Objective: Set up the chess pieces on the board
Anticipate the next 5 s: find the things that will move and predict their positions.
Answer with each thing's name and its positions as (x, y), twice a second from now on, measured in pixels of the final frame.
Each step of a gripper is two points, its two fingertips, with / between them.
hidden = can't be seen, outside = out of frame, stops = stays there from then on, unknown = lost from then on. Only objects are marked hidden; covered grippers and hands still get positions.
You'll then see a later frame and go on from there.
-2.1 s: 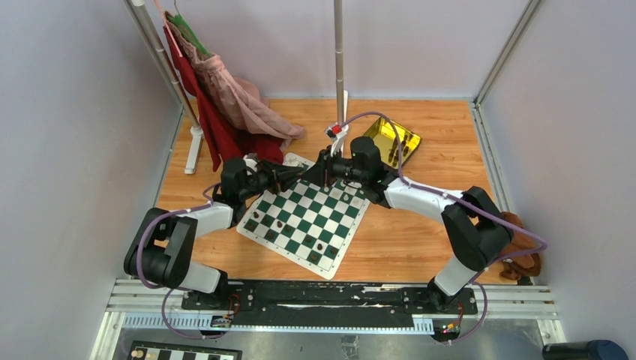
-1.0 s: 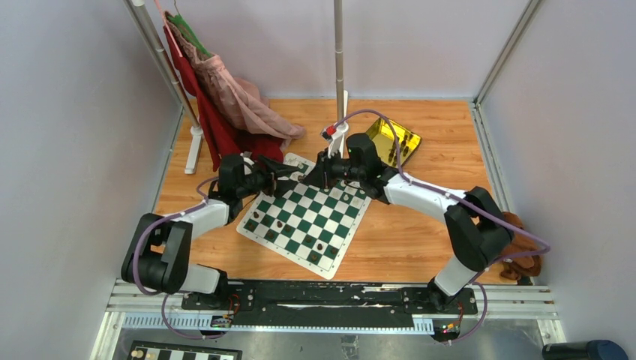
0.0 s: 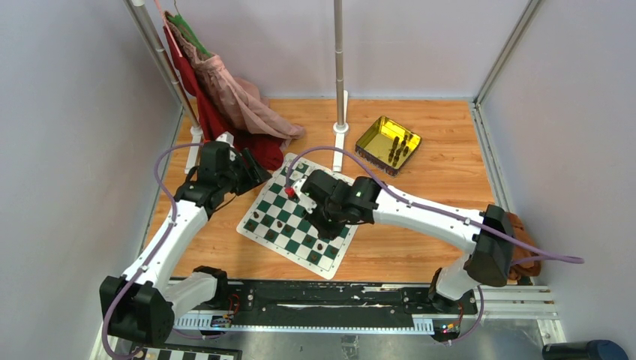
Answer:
right gripper: (322, 236)/(327, 239) (326, 254)/(331, 256) (324, 257)/(329, 259) (322, 260)/(327, 260) (323, 262)/(328, 262) (323, 262)/(329, 262) (322, 263)/(330, 264) (317, 258)/(325, 260) (320, 232)/(328, 234) (342, 177)/(350, 175) (376, 149)/(385, 149)

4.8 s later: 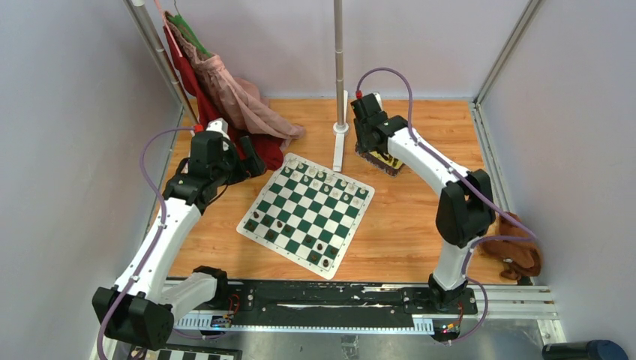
right gripper: (368, 152)/(377, 151) (388, 146)/(397, 147) (392, 151)/(401, 153) (392, 155)/(401, 157) (392, 157)/(400, 159) (392, 158)/(399, 160) (393, 158)/(399, 160) (394, 157)/(400, 159) (399, 150)/(405, 152) (371, 161)/(377, 162) (333, 180)/(339, 181)

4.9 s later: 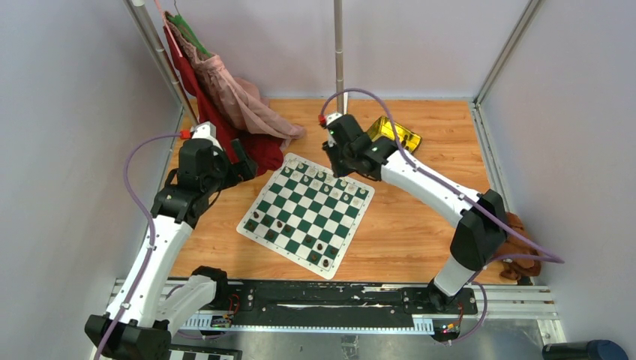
left gripper: (257, 172)/(245, 181) (248, 180)/(236, 187) (243, 184)/(229, 191) (239, 185)/(225, 192) stops
right gripper: (337, 175)/(343, 176) (311, 208)/(316, 209) (298, 228)/(303, 230) (293, 237)/(298, 239) (291, 242)/(296, 244) (289, 244)/(295, 246) (289, 245)/(295, 247) (289, 245)/(296, 247) (289, 245)/(298, 248) (289, 240)/(298, 243) (310, 210)/(319, 213)

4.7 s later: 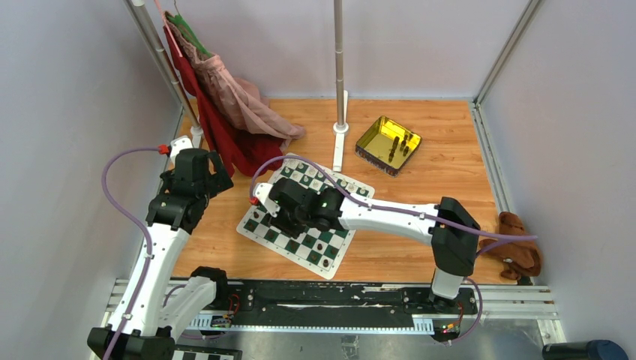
right gripper: (287, 234)/(296, 237) (330, 190)/(339, 192) (372, 147)/(381, 148) (385, 145)/(394, 147) (388, 148)/(396, 150) (389, 152)/(396, 154) (389, 154)/(395, 156) (389, 154)/(395, 156) (389, 152)/(395, 154) (378, 153)/(384, 154) (343, 169)/(348, 170)

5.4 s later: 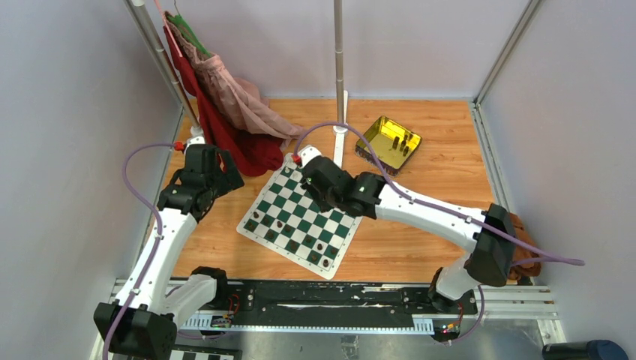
right gripper: (321, 209)/(326, 211) (311, 235)/(316, 237) (305, 248)/(310, 250) (302, 252)/(308, 254) (300, 253)/(306, 255) (299, 253)/(305, 255) (299, 253)/(305, 255) (299, 252)/(306, 255) (299, 251)/(307, 255) (320, 197)/(328, 199) (352, 157)/(360, 159)

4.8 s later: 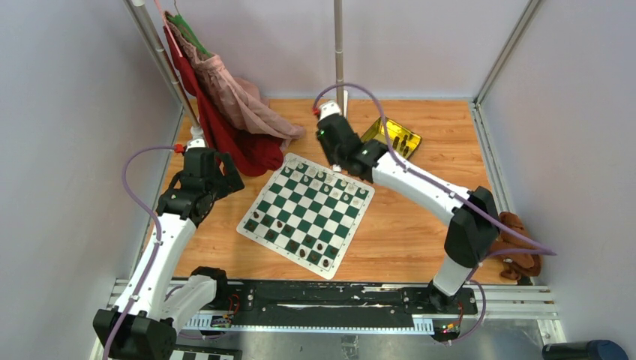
right gripper: (333, 165)/(341, 166) (379, 145)/(388, 148) (387, 140)/(396, 142) (391, 140)/(399, 142) (391, 141)/(399, 143) (392, 142)/(399, 144) (392, 142)/(399, 144) (393, 142)/(399, 144) (390, 142)/(396, 144) (365, 155)/(371, 157) (311, 185)/(317, 186)

